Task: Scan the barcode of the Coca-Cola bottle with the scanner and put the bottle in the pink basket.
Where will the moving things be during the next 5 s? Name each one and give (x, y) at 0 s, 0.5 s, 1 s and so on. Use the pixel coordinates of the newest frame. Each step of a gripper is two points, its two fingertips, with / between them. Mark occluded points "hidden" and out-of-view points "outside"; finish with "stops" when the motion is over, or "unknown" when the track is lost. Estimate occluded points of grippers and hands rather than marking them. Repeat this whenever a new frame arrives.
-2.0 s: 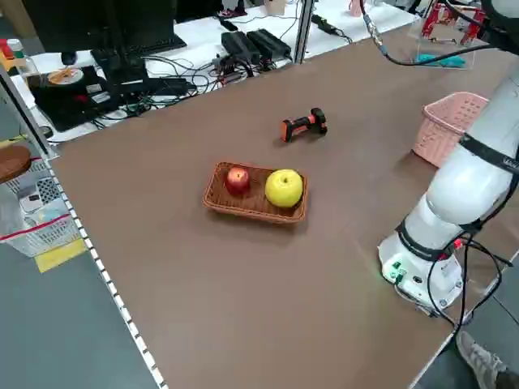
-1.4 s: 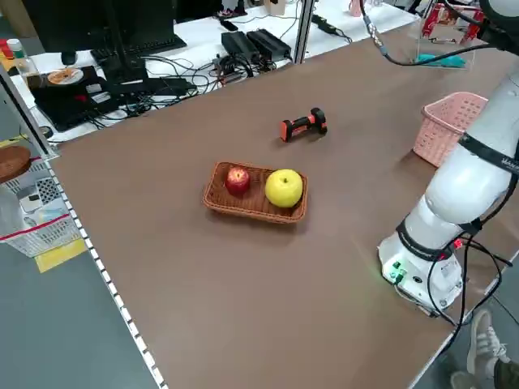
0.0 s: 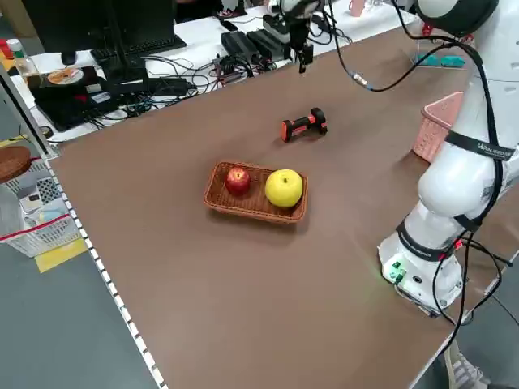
black and orange barcode scanner: (304, 126) (304, 126) (304, 126) (304, 126) (304, 126) (304, 126) (304, 126) (304, 127) (307, 120) (314, 102) (321, 85)
red Coca-Cola bottle: (430, 22) hidden hidden hidden (430, 22) hidden hidden hidden hidden hidden (389, 33)
black robot gripper: (287, 58)/(302, 72) (290, 75)/(306, 90) (292, 91)/(309, 108) (295, 104)/(313, 121) (299, 111)/(317, 127) (300, 115)/(317, 130) (298, 116)/(315, 132) (300, 121)/(311, 133) (305, 117)/(311, 126) (311, 99)/(317, 107) (318, 82)/(324, 90)

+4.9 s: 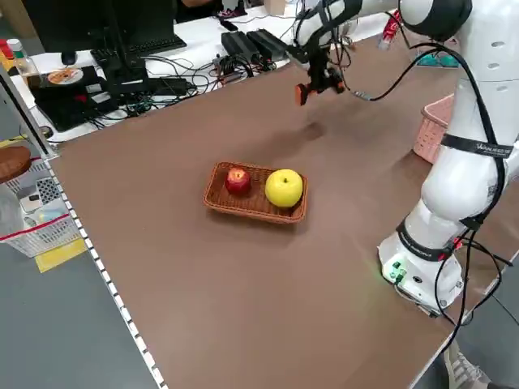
black and orange barcode scanner: (319, 88) (329, 74) (338, 63) (340, 66) (340, 67) (339, 68) (340, 68) (341, 68) (339, 71) (328, 83) (312, 99)
red Coca-Cola bottle: (390, 30) (382, 46) (377, 58) (383, 54) (383, 52) (382, 50) (386, 50) (394, 52) (408, 55) (451, 60) hidden
black robot gripper: (316, 84)/(322, 92) (326, 70)/(332, 78) (335, 60)/(340, 67) (337, 63)/(342, 71) (337, 65)/(342, 73) (336, 65)/(341, 73) (336, 66)/(341, 74) (337, 66)/(342, 74) (336, 68)/(341, 76) (325, 79)/(331, 88) (308, 96)/(314, 104)

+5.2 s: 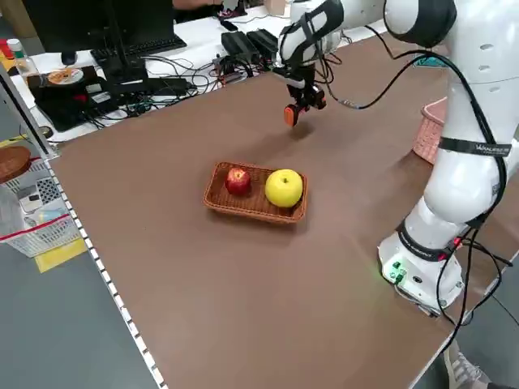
black and orange barcode scanner: (305, 106) (303, 113) (301, 119) (298, 126) stops
black robot gripper: (302, 103)/(307, 111) (300, 109)/(306, 118) (299, 116)/(305, 124) (298, 122)/(304, 130) (295, 122)/(306, 131) (292, 121)/(308, 132) (285, 117)/(305, 128) (261, 100)/(281, 109) (237, 84)/(258, 89) (223, 65)/(246, 66) (225, 46)/(251, 42)

